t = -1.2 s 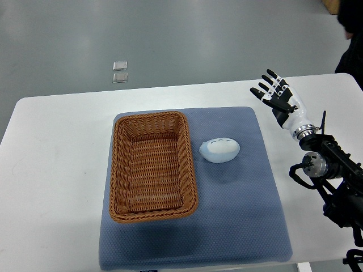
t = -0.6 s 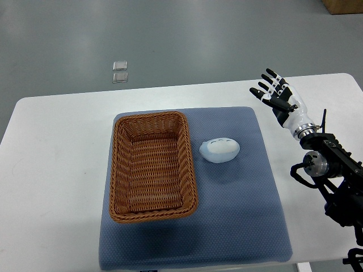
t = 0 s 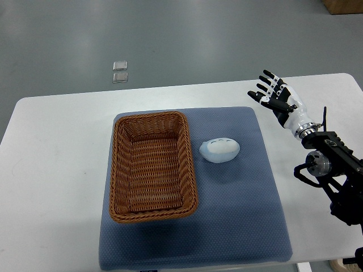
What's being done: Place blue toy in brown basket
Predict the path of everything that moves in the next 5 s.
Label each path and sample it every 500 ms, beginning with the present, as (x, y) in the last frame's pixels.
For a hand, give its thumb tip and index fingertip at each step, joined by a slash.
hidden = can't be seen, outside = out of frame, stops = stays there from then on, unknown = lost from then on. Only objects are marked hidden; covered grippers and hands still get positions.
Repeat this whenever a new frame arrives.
light blue plush toy: (220, 150) (220, 150) (220, 150) (220, 150) (220, 150) (220, 151) (223, 145) (219, 115) (169, 112) (154, 132) (149, 153)
five-fingered robot hand: (248, 93)/(264, 71) (245, 103)/(257, 74) (232, 125)/(234, 87) (230, 141)/(221, 101) (229, 154)/(214, 114) (228, 160)/(209, 128) (228, 151)/(217, 134) (221, 117)/(214, 102) (174, 113)/(163, 98) (169, 119)/(152, 96) (178, 120)/(154, 85)

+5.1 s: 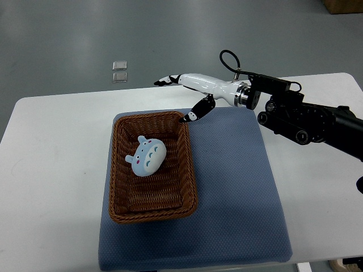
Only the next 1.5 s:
five-fingered robot hand: (180, 121)/(154, 83) (217, 90)/(221, 53) (235, 82)/(249, 58) (234, 88)/(249, 69)

